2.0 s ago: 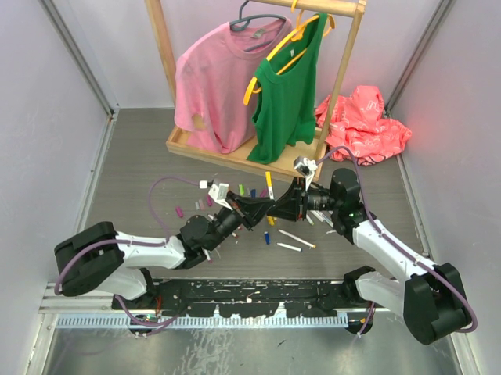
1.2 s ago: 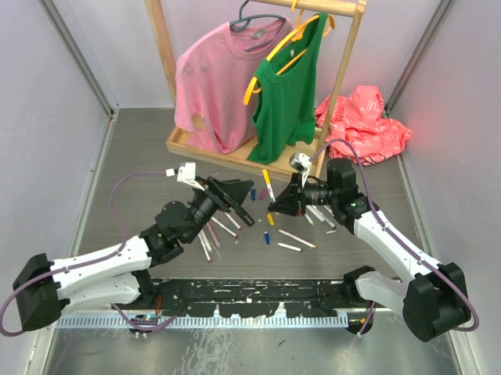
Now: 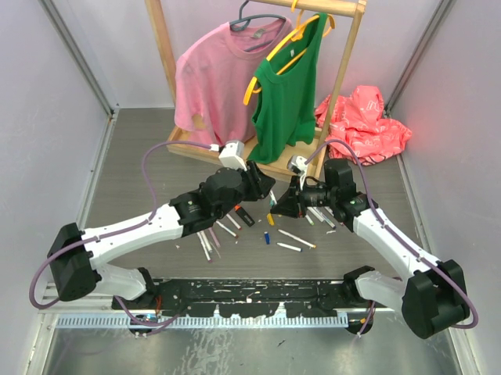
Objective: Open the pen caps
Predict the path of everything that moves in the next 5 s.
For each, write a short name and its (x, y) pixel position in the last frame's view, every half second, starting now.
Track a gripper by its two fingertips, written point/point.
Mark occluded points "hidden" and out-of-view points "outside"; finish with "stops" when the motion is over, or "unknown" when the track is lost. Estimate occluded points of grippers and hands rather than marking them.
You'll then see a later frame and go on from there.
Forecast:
white pen with yellow end: (274, 200) (274, 200) (274, 201) (276, 203) (276, 203) (285, 210) (301, 220) (308, 229) stops
robot's left gripper: (264, 180)/(274, 179) (266, 179)/(273, 179) (270, 180)/(272, 180) (274, 183)/(276, 183) (264, 172)/(265, 172) (194, 146)/(196, 145) (219, 182)/(220, 182) (223, 189)/(225, 188) (229, 192)/(230, 191) (237, 199)/(239, 199) (256, 209)/(257, 208)
robot's right gripper: (271, 210)/(271, 207) (271, 210)/(272, 208) (270, 212)/(272, 206) (271, 206)/(272, 201) (269, 198)/(270, 195) (276, 211)/(277, 208) (300, 221)/(302, 218) (305, 233)/(307, 231) (307, 235)/(310, 231) (307, 235)/(310, 231) (306, 232)/(310, 226)

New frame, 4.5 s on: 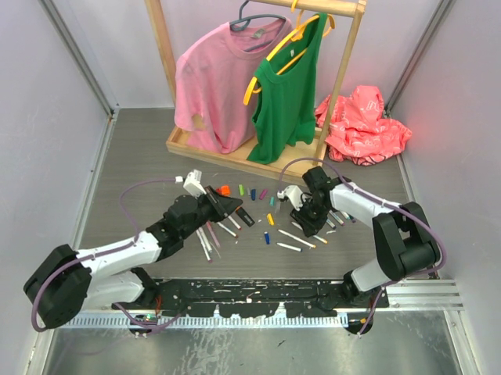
robot's left gripper: (239, 201)/(240, 201) (257, 210)/(259, 209) (274, 213)/(275, 212) (281, 214)/(283, 214) (283, 217)/(284, 216) (280, 219)/(285, 217) (280, 219)/(286, 217) (277, 212)/(286, 209) (216, 182)/(241, 183) (172, 148)/(198, 150) (161, 147)/(189, 153)
robot's right gripper: (307, 235)/(310, 230) (306, 231)/(310, 225) (313, 207)/(325, 196) (319, 197)/(334, 186) (320, 195)/(336, 185) (321, 195)/(336, 185) (321, 195)/(337, 184) (317, 197)/(336, 183) (315, 183)/(338, 164) (333, 133)/(366, 117) (341, 126)/(377, 115)

